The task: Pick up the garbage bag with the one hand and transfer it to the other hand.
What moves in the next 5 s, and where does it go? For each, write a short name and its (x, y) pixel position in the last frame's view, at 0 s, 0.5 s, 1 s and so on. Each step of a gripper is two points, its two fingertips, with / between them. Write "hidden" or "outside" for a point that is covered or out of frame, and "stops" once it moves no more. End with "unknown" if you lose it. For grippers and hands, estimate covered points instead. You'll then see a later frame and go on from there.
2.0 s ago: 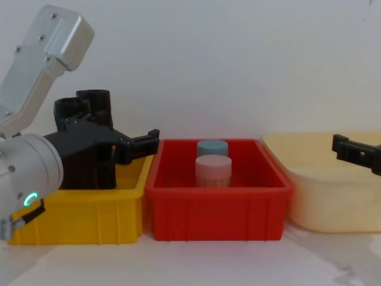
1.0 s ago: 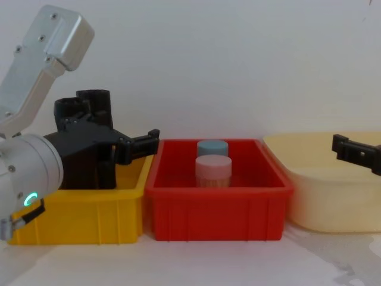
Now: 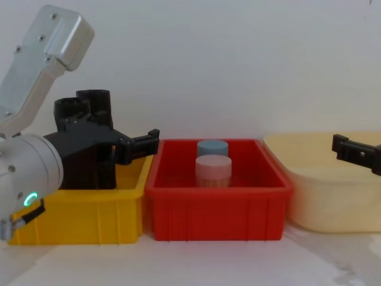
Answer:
pink-lidded toothpick jar: (213, 187) (213, 187) (213, 187) (213, 187) (213, 187) (213, 187) (213, 186) (212, 186) (208, 187) (215, 168) (253, 109)
robot's right gripper: (335, 140)/outside (335, 140)/outside (327, 139)/(379, 129) (291, 143)/(337, 130) (241, 148)/(279, 131) (217, 157)/(252, 139) (202, 163)/(237, 144) (190, 172)/(224, 152) (190, 172)/(213, 158) (197, 160)/(219, 147) (234, 90)/(259, 78)

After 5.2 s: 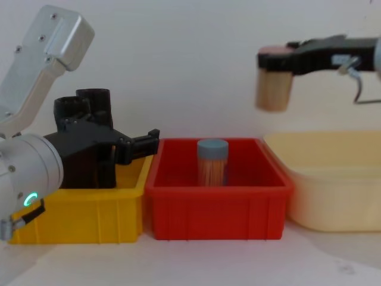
pink-lidded toothpick jar: (274, 79) (305, 102) (335, 126) (343, 153) (346, 181) stops
robot's left gripper: (109, 112)/(159, 131) (109, 112)/(159, 131) (109, 112)/(159, 131) (109, 112)/(159, 131) (109, 112)/(159, 131) (109, 112)/(159, 131) (109, 112)/(159, 131) (118, 103)/(166, 123) (116, 98)/(165, 118) (81, 107)/(132, 126) (45, 108)/(98, 125)
robot's right gripper: (260, 58)/(286, 47) (318, 43)/(347, 33) (327, 99)/(354, 88) (315, 139)/(349, 124) (311, 152)/(348, 135) stops

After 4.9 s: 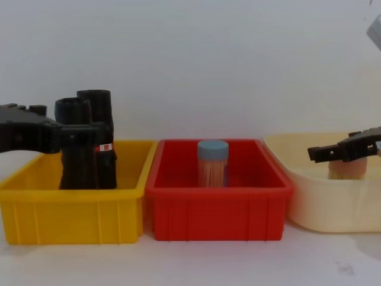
black garbage bag roll: (77, 155) (77, 155) (77, 155) (75, 155) (75, 152) (74, 148) (103, 116) (131, 84) (160, 60) (191, 63) (206, 65)
robot's left gripper: (50, 107)/(103, 125) (35, 113)/(87, 127) (44, 116)/(92, 129) (61, 122)/(103, 133) (75, 126)/(100, 133) (81, 119)/(100, 124) (93, 59)/(110, 63) (119, 19)/(136, 21) (168, 32)/(184, 34) (202, 35)/(218, 37) (215, 35)/(230, 37)
robot's right gripper: (311, 153)/(349, 137) (311, 153)/(349, 137) (311, 153)/(349, 137) (311, 153)/(349, 137) (311, 153)/(349, 137) (311, 153)/(349, 137) (311, 153)/(349, 137) (311, 153)/(349, 137) (311, 153)/(349, 137) (311, 153)/(349, 137) (315, 137)/(354, 119)

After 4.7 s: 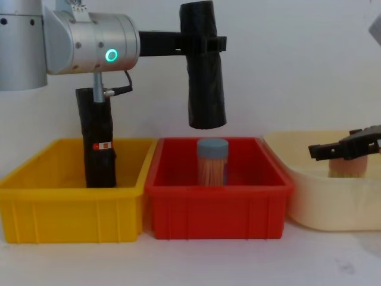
black garbage bag roll: (203, 65) (208, 65) (213, 66) (214, 66) (214, 66) (214, 66) (210, 65) stops
robot's left gripper: (209, 35)/(224, 37) (217, 36)/(233, 37) (219, 36)/(235, 37) stops
robot's right gripper: (312, 151)/(350, 135) (314, 123)/(352, 104) (287, 116)/(322, 99) (247, 126)/(277, 112) (221, 120)/(249, 107) (204, 113)/(230, 102) (191, 108)/(216, 97) (177, 116)/(202, 105) (169, 115)/(196, 104) (170, 106)/(198, 97) (175, 103)/(197, 95)

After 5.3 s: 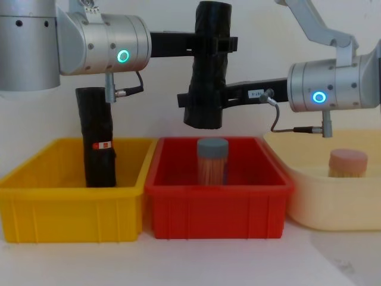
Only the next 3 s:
black garbage bag roll: (208, 65) (209, 65) (225, 70) (259, 79) (309, 73) (348, 96) (358, 141)
robot's left gripper: (220, 36)/(236, 37) (219, 35)/(238, 37) (210, 34)/(248, 38) stops
robot's right gripper: (179, 101)/(195, 96) (179, 101)/(195, 96) (195, 104)/(212, 99) (230, 116)/(247, 111) (282, 103)/(300, 96) (328, 104)/(347, 96) (337, 126)/(368, 113)

